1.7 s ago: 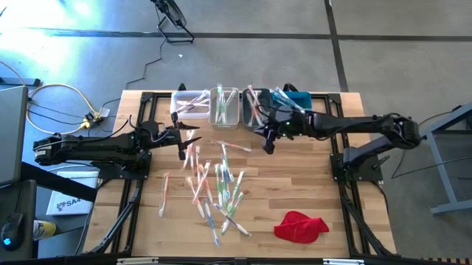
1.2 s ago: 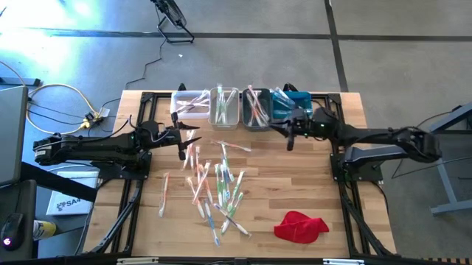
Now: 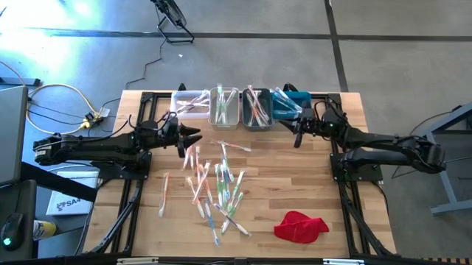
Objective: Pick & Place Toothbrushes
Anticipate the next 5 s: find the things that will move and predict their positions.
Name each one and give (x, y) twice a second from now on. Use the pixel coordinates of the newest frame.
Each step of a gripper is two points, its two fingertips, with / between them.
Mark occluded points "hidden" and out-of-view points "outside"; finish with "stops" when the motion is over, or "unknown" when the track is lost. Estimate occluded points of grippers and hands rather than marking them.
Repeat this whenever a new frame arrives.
robot's left gripper: (201, 130)/(202, 136) (200, 132)/(202, 137) (200, 134)/(202, 139) (201, 138)/(202, 141) (199, 141)/(201, 145) (200, 144)/(203, 147) (201, 150)/(204, 152) (204, 152)/(207, 155) (204, 151)/(207, 154) (204, 154)/(207, 156) (196, 165)/(201, 167)

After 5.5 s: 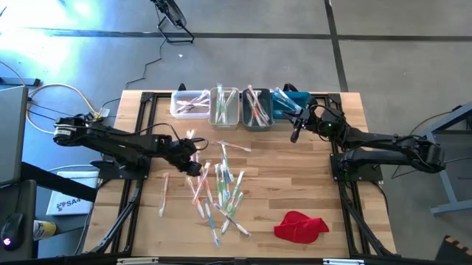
wrapped orange toothbrush: (201, 183) (201, 183) (201, 183) (201, 183) (201, 183) (200, 183) (200, 183) (200, 184) (201, 182) (205, 172) (214, 147)
robot's left gripper: (195, 173)/(200, 175) (196, 173)/(201, 176) (197, 178)/(202, 181) (197, 183)/(202, 186) (197, 186)/(202, 189) (197, 187)/(202, 190) (196, 191)/(198, 192) (197, 190)/(198, 191) (198, 190)/(199, 190) (201, 181)/(202, 181) (213, 153)/(213, 154)

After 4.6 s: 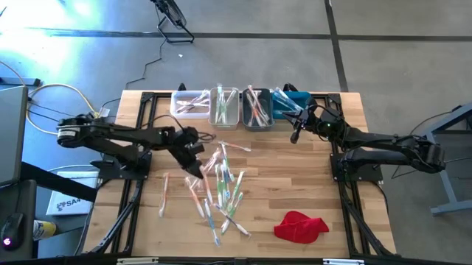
wrapped orange toothbrush: (205, 170) (215, 144) (223, 123) (235, 112) (246, 99) (255, 99) (255, 102) (254, 105) (262, 108) stops
robot's left gripper: (202, 178)/(203, 179) (215, 149)/(215, 150) (224, 130)/(224, 131) (236, 118)/(237, 120) (247, 105)/(248, 106) (255, 105)/(256, 106) (253, 108)/(254, 109) stops

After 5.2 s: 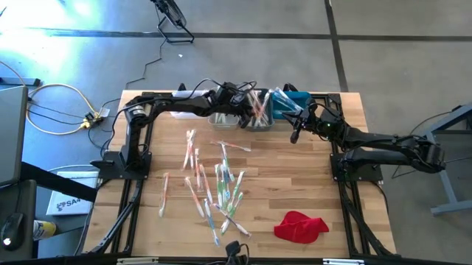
robot's left gripper: (252, 109)/(255, 114) (250, 120)/(251, 127) (236, 130)/(237, 137) (220, 130)/(220, 137) (210, 133)/(211, 140) (209, 134)/(210, 141) (209, 134)/(210, 141) (209, 134)/(210, 141) (209, 134)/(210, 141) (209, 132)/(210, 139) (192, 139)/(197, 142)

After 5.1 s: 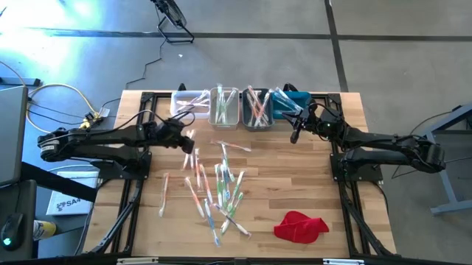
robot's left gripper: (189, 139)/(194, 142) (185, 139)/(191, 141) (187, 139)/(193, 142) (186, 141)/(192, 143) (187, 139)/(193, 141) (186, 139)/(193, 141) (187, 139)/(191, 140) (188, 139)/(190, 140) (189, 139)/(190, 139) (192, 139)/(192, 140) (197, 133)/(197, 133)

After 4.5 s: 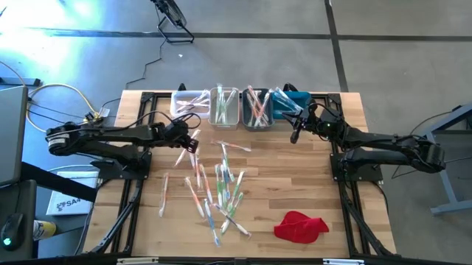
wrapped orange toothbrush: (187, 148) (194, 142) (200, 137) (209, 131) (222, 122) (236, 111) (248, 104) (253, 99) (254, 98) (254, 100) (254, 103)
robot's left gripper: (192, 139)/(192, 140) (197, 133)/(197, 133) (204, 125)/(204, 125) (214, 122)/(214, 123) (227, 117)/(227, 117) (239, 105)/(239, 105) (253, 99)/(253, 99) (255, 90)/(256, 90) (256, 90)/(257, 90) (256, 93)/(257, 93) (256, 97)/(256, 97)

